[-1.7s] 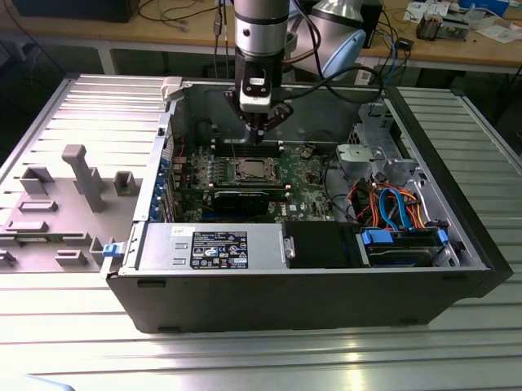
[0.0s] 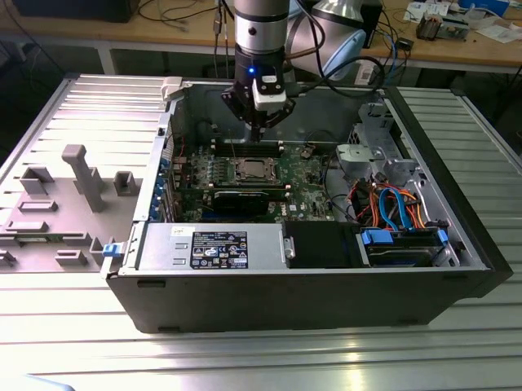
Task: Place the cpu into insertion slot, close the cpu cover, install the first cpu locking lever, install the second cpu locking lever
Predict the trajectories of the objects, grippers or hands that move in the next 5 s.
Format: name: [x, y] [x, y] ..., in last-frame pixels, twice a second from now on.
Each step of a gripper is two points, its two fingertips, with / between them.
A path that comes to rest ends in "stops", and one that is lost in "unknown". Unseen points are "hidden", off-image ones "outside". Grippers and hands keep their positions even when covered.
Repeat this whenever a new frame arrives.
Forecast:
gripper: [256, 140]/[256, 140] [256, 140]/[255, 140] [250, 140]/[249, 140] [244, 140]/[244, 140] stops

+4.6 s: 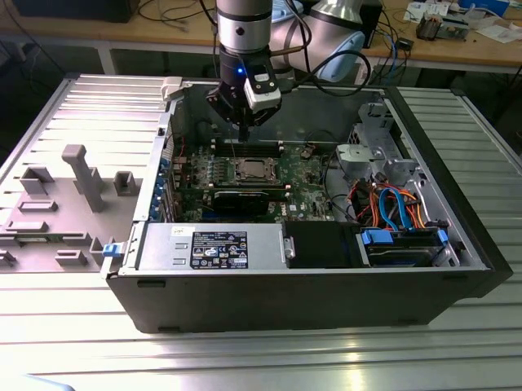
gripper: [244, 140]/[244, 140] [244, 140]/[244, 140] [244, 140]/[244, 140] [244, 140]/[244, 140] [244, 141]/[244, 141] [236, 141]/[236, 141] [234, 141]/[234, 141] [234, 141]/[234, 141] [234, 141]/[234, 141] [225, 137]/[224, 137] [233, 138]/[233, 138]

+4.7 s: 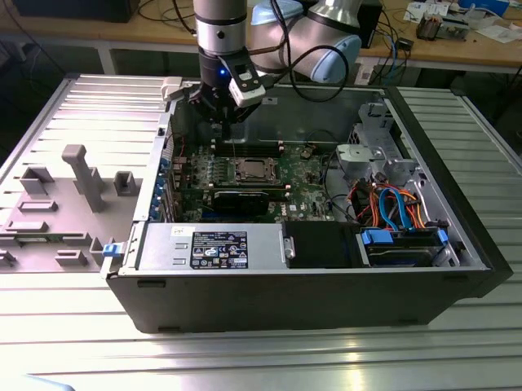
metal cpu locking lever: [233, 144] [236, 145] [239, 146] [241, 147] [244, 147] stops
gripper: [228, 138]/[228, 138] [236, 139]/[236, 139] [242, 141]/[242, 141] [242, 141]/[242, 141] [242, 141]/[242, 141] [242, 141]/[242, 141] [242, 141]/[242, 141] [243, 141]/[243, 141] [244, 141]/[244, 141] [247, 142]/[247, 142] [250, 144]/[250, 144]

